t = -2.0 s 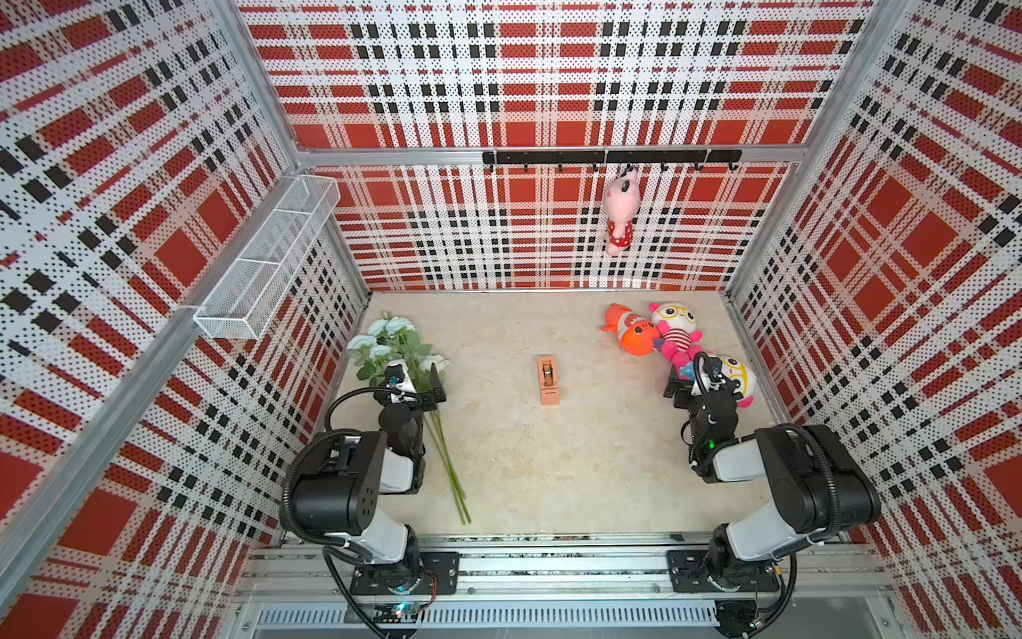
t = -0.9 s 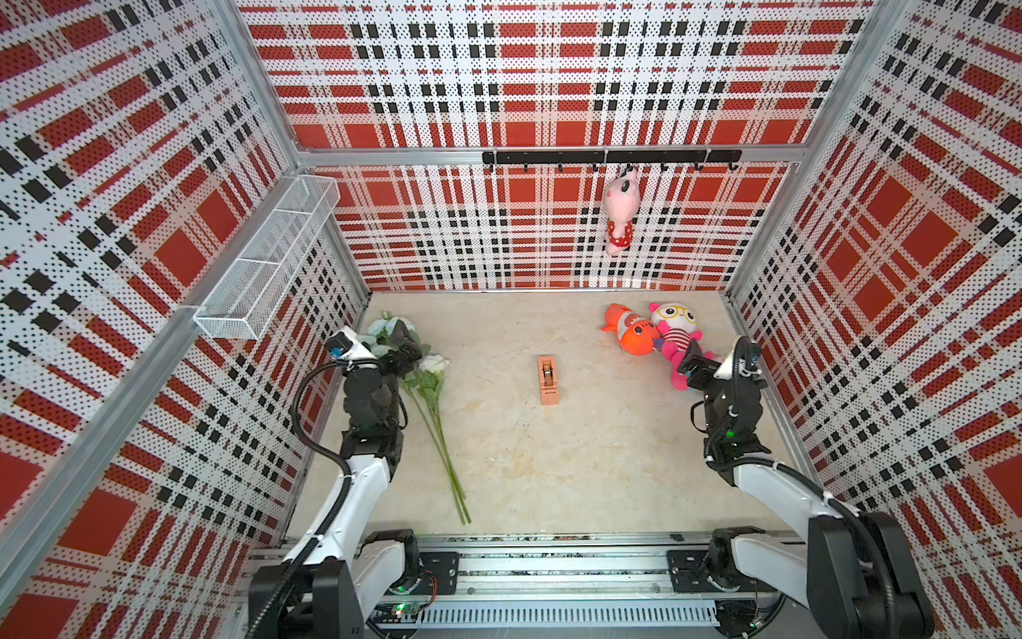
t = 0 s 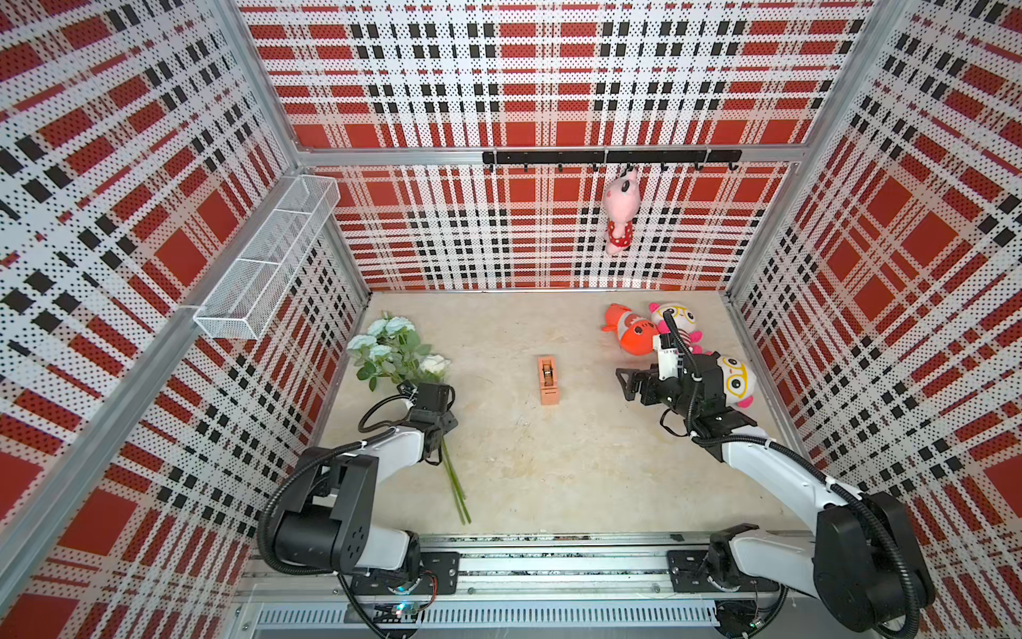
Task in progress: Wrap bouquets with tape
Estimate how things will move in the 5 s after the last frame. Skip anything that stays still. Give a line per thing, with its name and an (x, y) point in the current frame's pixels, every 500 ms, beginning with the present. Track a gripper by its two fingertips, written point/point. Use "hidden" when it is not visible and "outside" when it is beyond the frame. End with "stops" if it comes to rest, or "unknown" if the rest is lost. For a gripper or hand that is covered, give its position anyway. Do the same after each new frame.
artificial flower bouquet: (410, 380) (437, 374) (468, 369) (468, 369) (468, 369) (470, 380) (473, 405) (479, 414) stops
robot's left gripper: (427, 427)/(443, 415) (460, 414)/(463, 412) (486, 408)/(499, 399) (423, 373)/(439, 353) (398, 371)/(415, 351) (399, 369)/(417, 351) (399, 366)/(418, 348) (396, 361)/(416, 343) (395, 363)/(415, 345) (401, 356)/(419, 340) (407, 356)/(428, 342)
robot's right gripper: (618, 371)/(652, 368) (616, 377)/(649, 373) (556, 424)/(582, 403) (493, 434)/(518, 414) (479, 416)/(497, 404) (493, 417)/(499, 412) (523, 427)/(525, 423) (544, 442)/(548, 419) (524, 427)/(528, 412) (532, 422)/(532, 419) (537, 418)/(537, 415)

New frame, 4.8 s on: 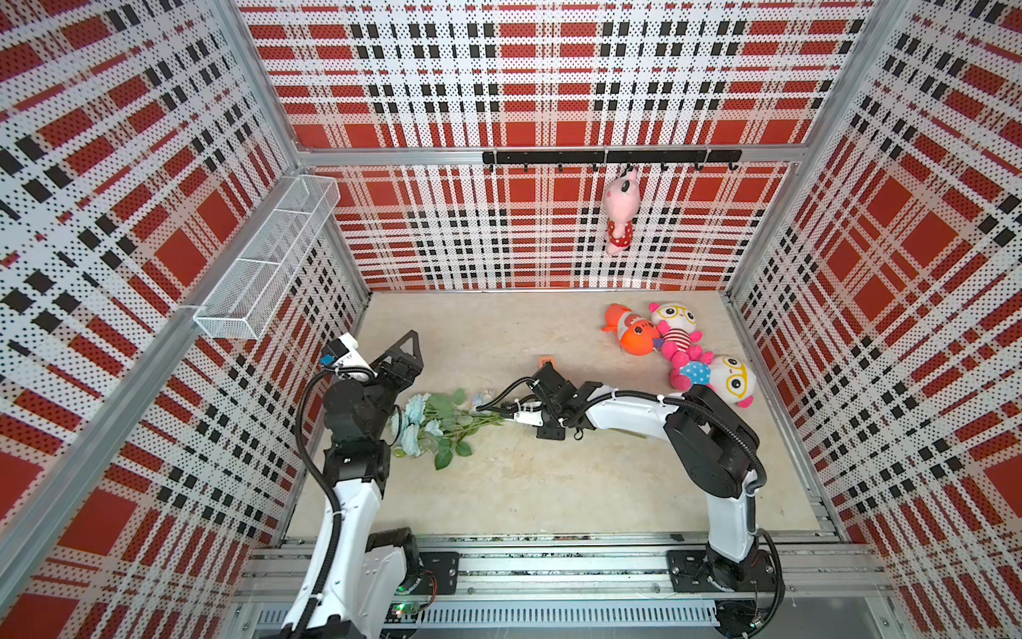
artificial flower bouquet: (484, 419) (487, 411) (482, 393) (479, 387) (464, 385) (457, 390) (454, 395) (455, 394) stops
robot's left gripper: (395, 349)/(415, 333) (429, 381)/(445, 367) (469, 404)/(482, 392) (491, 415)/(500, 402) (500, 406)/(507, 393) (499, 401)/(507, 387) (498, 392)/(506, 380) (502, 387)/(504, 384) (499, 386)/(500, 383) (498, 386)/(500, 383) (492, 387)/(501, 373)
robot's right gripper: (537, 422)/(537, 419) (540, 411)/(541, 409) (536, 405)/(537, 402) (533, 401)/(534, 398) (525, 401)/(526, 398) (522, 403)/(522, 400) (521, 406)/(522, 403) (521, 404)/(521, 401) (522, 413)/(525, 396) (525, 404)/(526, 400) (522, 401)/(523, 397)

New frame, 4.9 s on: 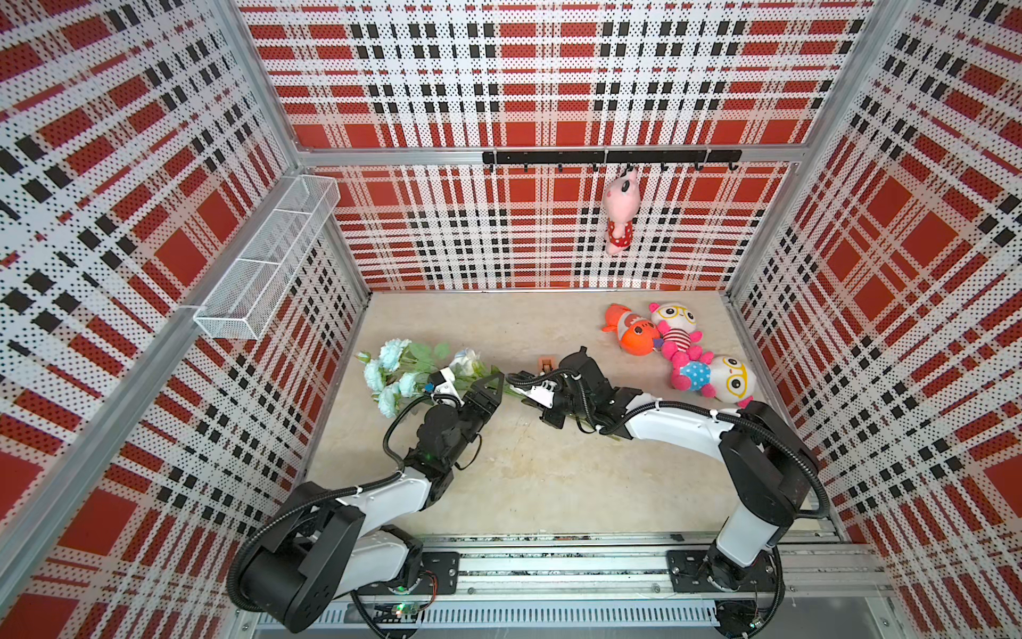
artificial flower bouquet: (457, 383) (452, 392) (455, 390) (444, 400) (438, 406) stops
robot's left gripper: (493, 387)/(501, 374) (491, 387)/(498, 375) (493, 386)/(494, 383) (487, 394)/(488, 392) (482, 399)/(483, 397) stops
robot's right gripper: (523, 402)/(525, 398) (523, 409)/(524, 405) (523, 411)/(523, 407) (529, 406)/(541, 381) (551, 378)/(562, 376) (550, 379)/(560, 379) stops

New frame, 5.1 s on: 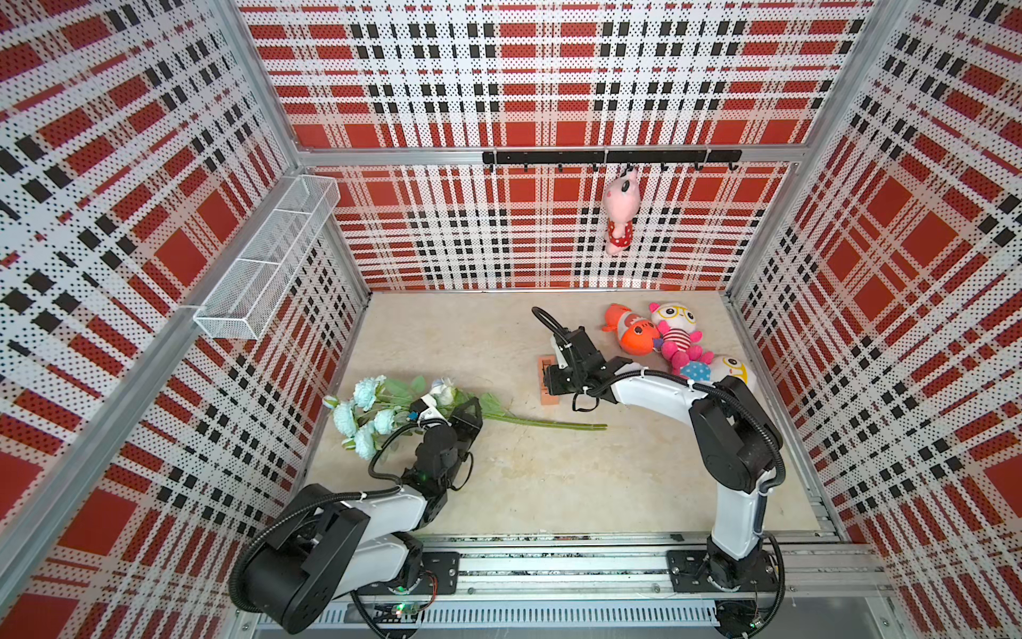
artificial flower bouquet: (431, 411) (429, 411) (428, 411) (432, 412) (437, 413) (440, 414) (446, 410) (453, 408) (458, 406) stops
robot's left gripper: (474, 401)/(475, 399) (472, 402)/(473, 400) (471, 403)/(472, 401) (475, 404)/(476, 402) (481, 403)/(482, 401) (482, 401)/(483, 399) (488, 394)/(489, 392) (494, 389)/(495, 387) (498, 388)/(498, 386) stops
robot's right gripper: (544, 380)/(555, 379) (542, 384)/(552, 382) (547, 383)/(550, 383) (548, 383)/(549, 383) (549, 380)/(550, 379) (549, 377)/(551, 377) (550, 383)/(551, 383) (541, 402)/(543, 401) (545, 420)/(548, 420) (549, 452)/(560, 447) (559, 379)/(569, 373)

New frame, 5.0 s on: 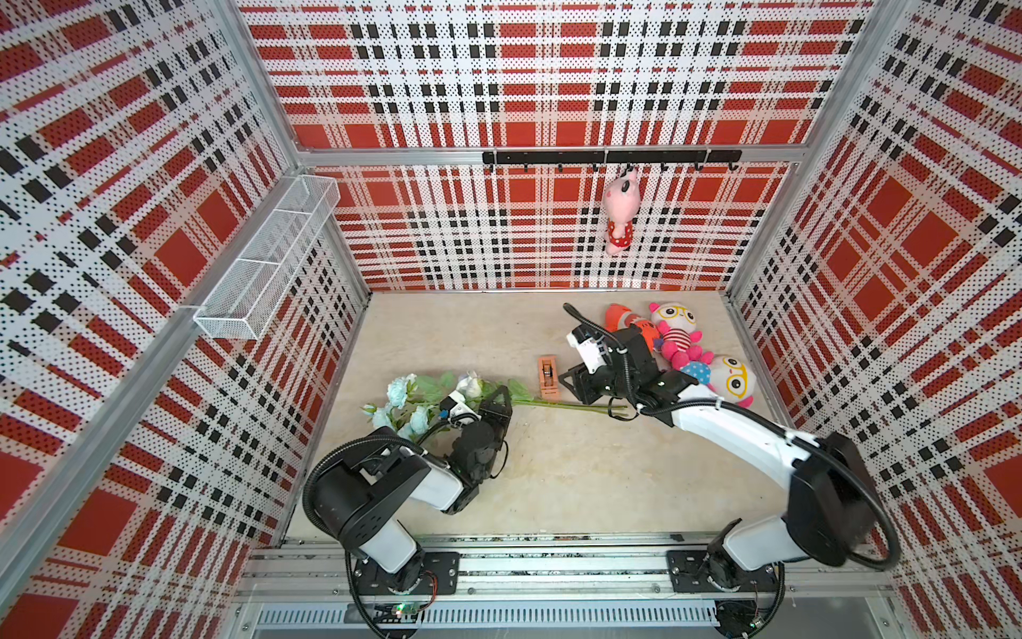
artificial flower bouquet: (465, 403) (466, 399) (463, 398) (460, 395) (506, 359) (500, 367) (503, 366) (503, 367) (501, 369) (495, 373) (486, 374)
robot's left gripper: (503, 389)/(504, 387) (506, 388)/(506, 386) (504, 386)/(504, 384) (502, 384)/(503, 380) (501, 380)/(505, 372) (434, 332)/(450, 323) (447, 342)/(466, 336) (449, 345)/(468, 340) (443, 327)/(461, 324) (437, 324)/(458, 323) (458, 312)/(491, 327)
robot's right gripper: (559, 379)/(569, 373) (550, 408)/(557, 398) (548, 406)/(551, 400) (548, 399)/(550, 395) (561, 385)/(562, 382) (559, 388)/(560, 385) (556, 407)/(564, 391) (558, 404)/(566, 388) (563, 399)/(565, 396) (564, 388)/(565, 385) (554, 371)/(554, 368)

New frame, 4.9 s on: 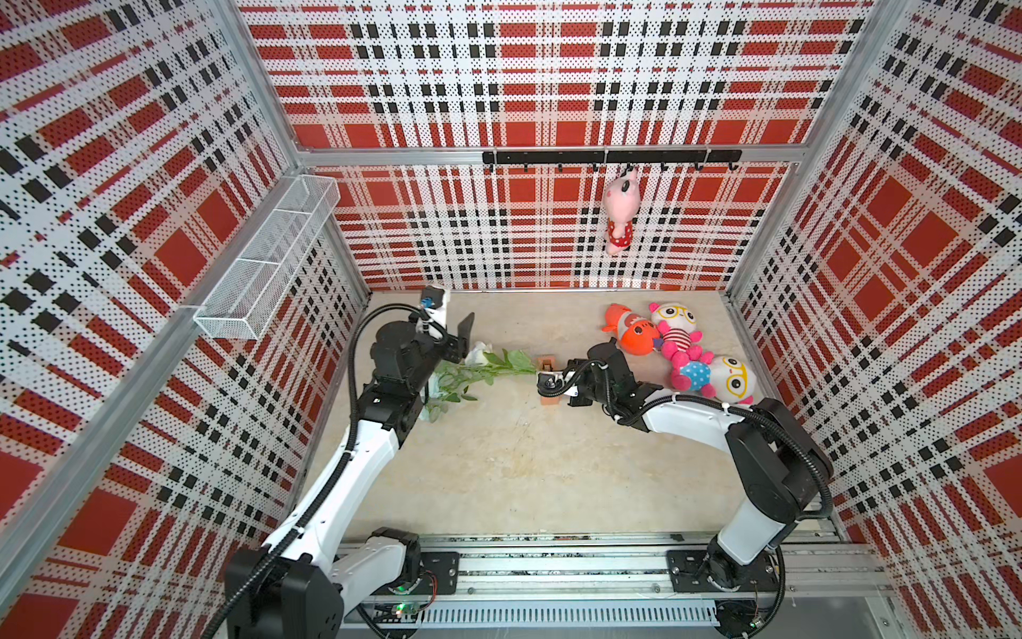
artificial flower bouquet: (487, 374) (484, 374) (478, 387) (474, 395) (473, 395) (474, 398) (479, 409) (476, 401) (464, 397) (461, 393) (471, 377)
robot's left gripper: (444, 307)/(474, 316) (484, 332)/(514, 363) (511, 340)/(533, 373) (510, 342)/(531, 375) (509, 353)/(530, 387) (516, 368)/(526, 385) (522, 381)/(524, 385) (519, 374)/(520, 377) (519, 376)/(520, 378) (523, 370)/(523, 373) (517, 363)/(519, 370)
robot's right gripper: (555, 375)/(556, 372) (552, 369)/(553, 366) (552, 376)/(552, 373) (552, 377)/(552, 374) (552, 378)/(552, 375) (552, 377)/(552, 374) (553, 376)/(553, 372) (569, 394)/(574, 359) (577, 352)/(589, 322) (566, 377)/(570, 356) (562, 375)/(562, 373)

